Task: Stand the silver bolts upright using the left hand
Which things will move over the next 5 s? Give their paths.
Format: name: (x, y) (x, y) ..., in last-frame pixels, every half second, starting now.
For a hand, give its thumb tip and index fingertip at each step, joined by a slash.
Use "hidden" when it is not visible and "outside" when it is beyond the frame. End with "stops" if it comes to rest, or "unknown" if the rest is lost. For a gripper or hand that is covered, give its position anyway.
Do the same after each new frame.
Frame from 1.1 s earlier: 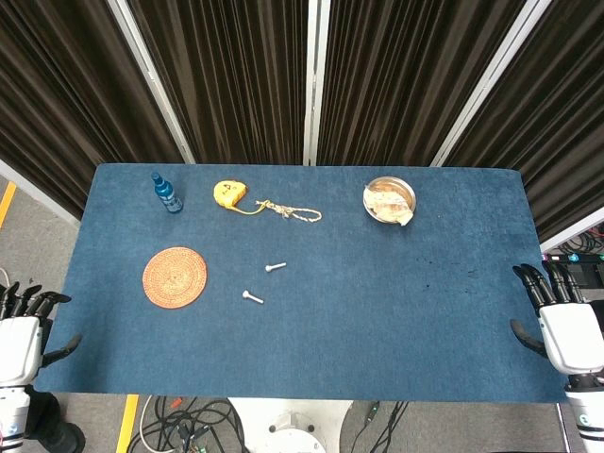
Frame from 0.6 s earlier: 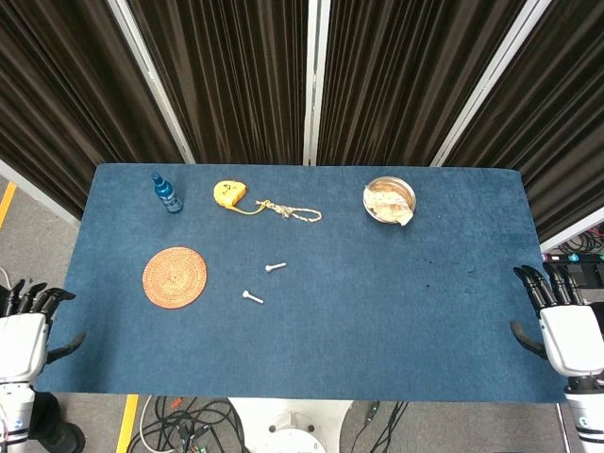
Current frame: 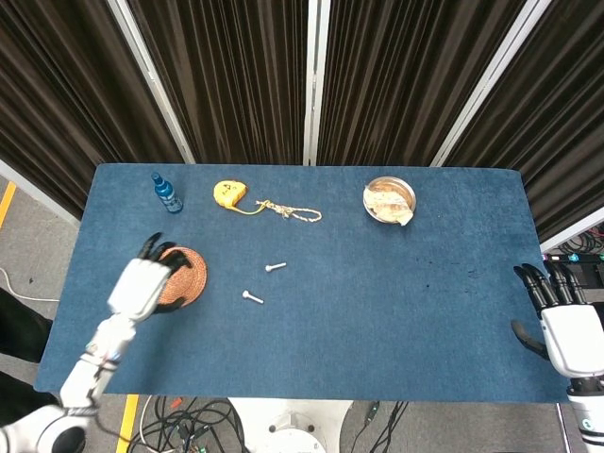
silver bolt: (275, 267) (275, 267) (275, 267) (275, 267) hidden hidden hidden (287, 259) (280, 263) (283, 266) (283, 268)
left robot hand: (184, 299)/(192, 266) (251, 277)/(258, 253) (273, 271)/(280, 255) (279, 273)/(285, 259) (282, 273)/(285, 263) (285, 272)/(287, 264) (289, 271)/(292, 265) (291, 262)/(289, 256) (283, 264)/(280, 259) (286, 265)/(282, 260) (288, 265)/(285, 252)
right robot hand: (513, 321)/(514, 267) (516, 319)/(518, 265) (522, 318)/(525, 264) (526, 318)/(529, 264) (528, 320)/(531, 265) (529, 322)/(534, 267) (529, 323)/(534, 268) (527, 322)/(531, 267) stops

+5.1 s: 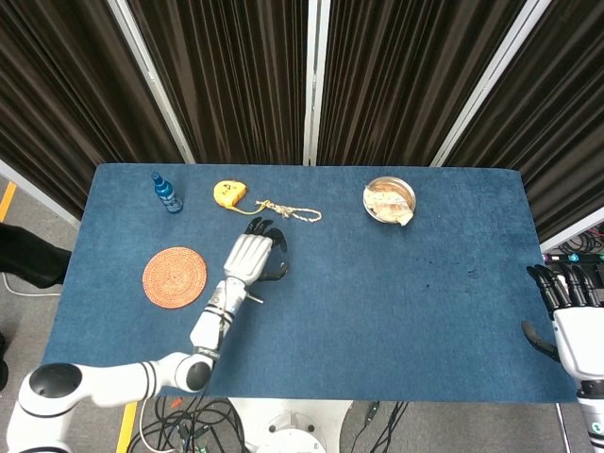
silver bolt: (252, 297) (252, 297) (252, 297) (252, 297) (254, 296) (255, 293) (255, 284) stops
left robot hand: (288, 265)/(285, 251) (252, 301)/(259, 286) (259, 309)/(265, 294) (257, 303)/(262, 292) (258, 302)/(261, 293) (260, 297)/(261, 289) (259, 287)/(260, 280) (255, 283)/(258, 278) (254, 284)/(258, 273) (227, 276)/(231, 253) (186, 266)/(190, 236)

